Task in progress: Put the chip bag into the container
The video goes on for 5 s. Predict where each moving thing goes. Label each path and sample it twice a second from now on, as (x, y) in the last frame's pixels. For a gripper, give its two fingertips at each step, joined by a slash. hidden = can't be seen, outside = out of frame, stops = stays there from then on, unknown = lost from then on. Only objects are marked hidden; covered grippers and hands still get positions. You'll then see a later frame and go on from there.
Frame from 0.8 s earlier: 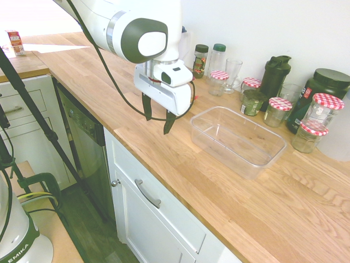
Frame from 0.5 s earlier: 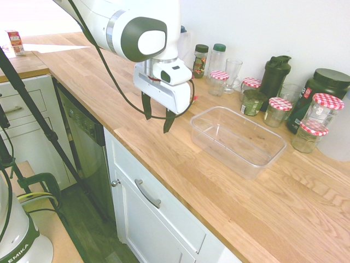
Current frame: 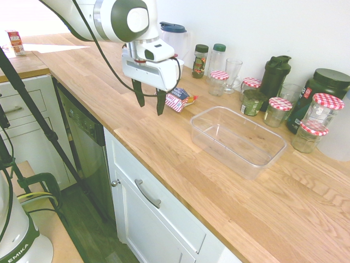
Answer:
striped potato chip bag: (176, 99) (176, 99) (176, 99) (176, 99) (176, 99) (176, 99) (174, 96) (175, 90) (182, 74) (205, 73) (224, 88)
gripper: (160, 110)/(143, 103) (160, 93)/(144, 93) (164, 86)/(150, 89) (170, 87)/(157, 90) (175, 90)/(162, 94) (176, 94)/(166, 97) (171, 92)/(167, 94) (169, 95)/(168, 95) (175, 69)/(175, 69) (204, 65)/(204, 65) (219, 86)/(219, 86)

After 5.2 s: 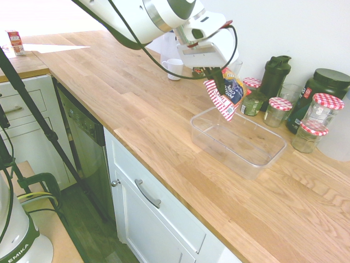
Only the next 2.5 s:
striped potato chip bag: (227, 94) (229, 113) (227, 122) (224, 128) (222, 131) (222, 130)
gripper: (223, 94)/(223, 94) (225, 112)/(225, 112) (226, 121)/(226, 121) (219, 127)/(219, 127) (214, 130)/(214, 130) (212, 113)/(208, 112)

